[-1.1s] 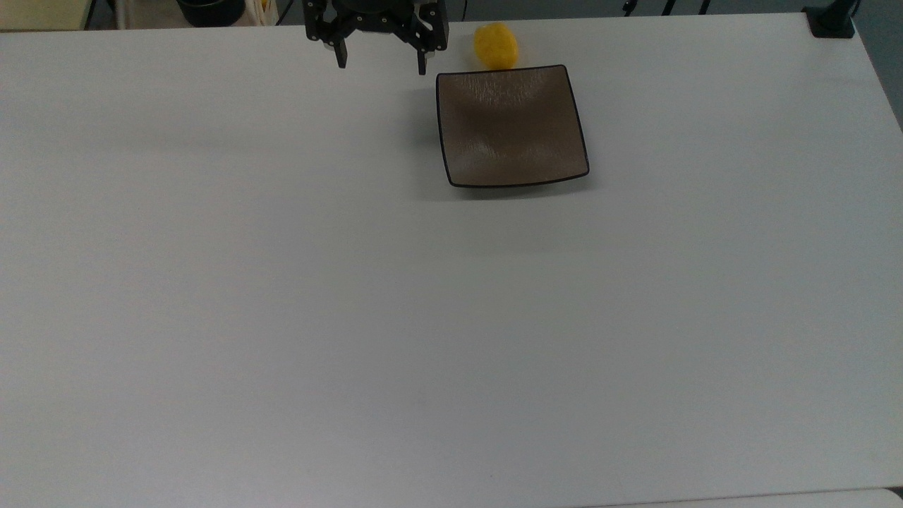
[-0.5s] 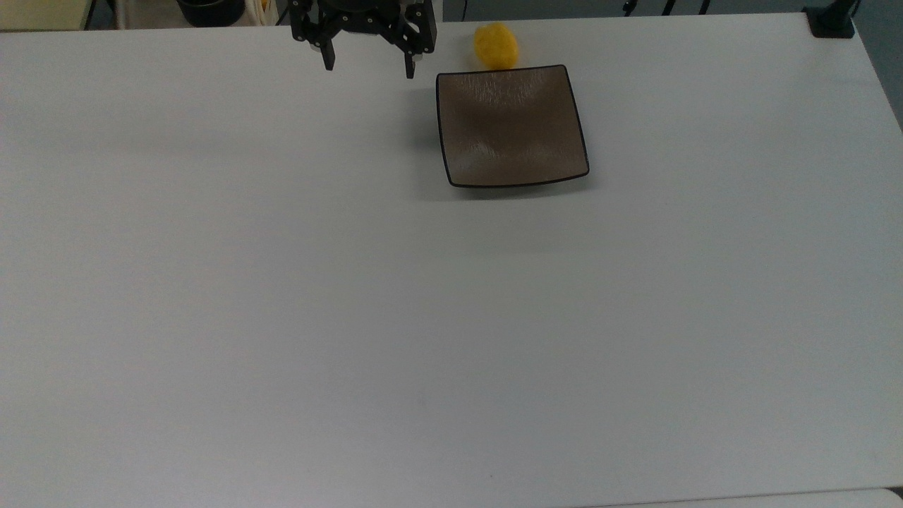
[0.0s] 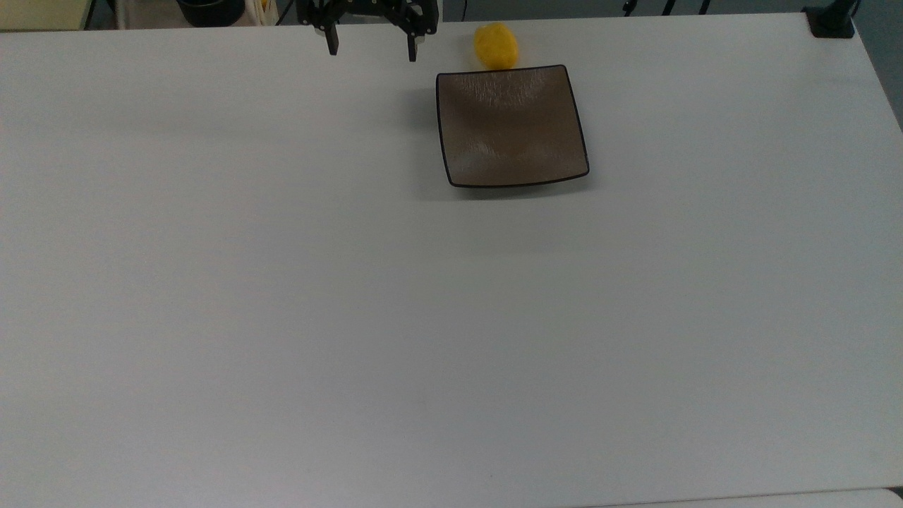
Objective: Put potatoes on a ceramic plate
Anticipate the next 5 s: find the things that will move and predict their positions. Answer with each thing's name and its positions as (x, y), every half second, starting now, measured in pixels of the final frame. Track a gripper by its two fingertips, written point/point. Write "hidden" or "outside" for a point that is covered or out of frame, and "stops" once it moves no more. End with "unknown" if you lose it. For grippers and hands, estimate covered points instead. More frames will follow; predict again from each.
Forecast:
yellow potato: (495, 47) (495, 47) (495, 47) (495, 47) (495, 47) (498, 47) (502, 46) (508, 44) (510, 21) (502, 37) (499, 105)
gripper: (340, 51)/(411, 55) (381, 6)/(444, 4) (430, 9)/outside (437, 1)/outside (471, 29)/(520, 8) (482, 47)/(528, 25) (482, 50)/(527, 28) (495, 49)/(523, 35) (494, 29)/(524, 14) (484, 37)/(520, 23) (447, 109)/(504, 97)

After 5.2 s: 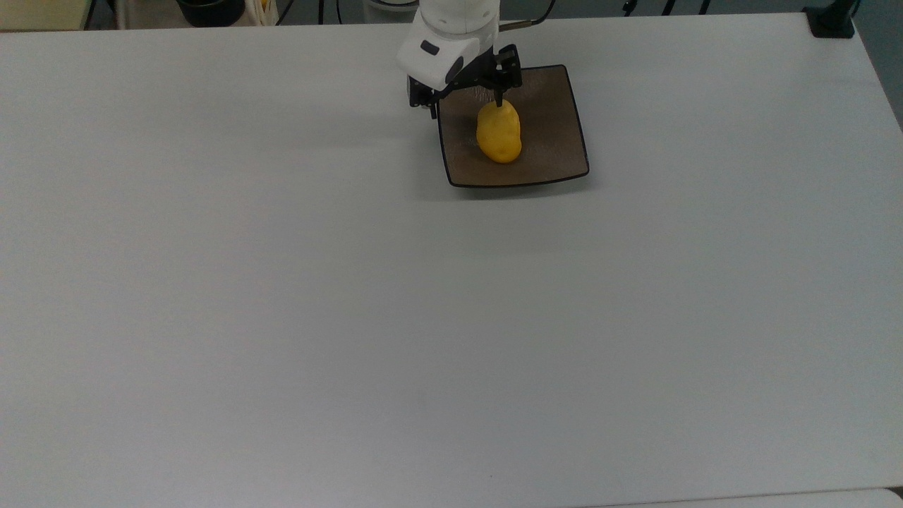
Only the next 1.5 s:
yellow potato: (498, 131) (511, 134) stops
gripper: (439, 111)/(497, 99) (355, 92)/(424, 88) (286, 54)/(359, 60) (308, 59)/(380, 62)

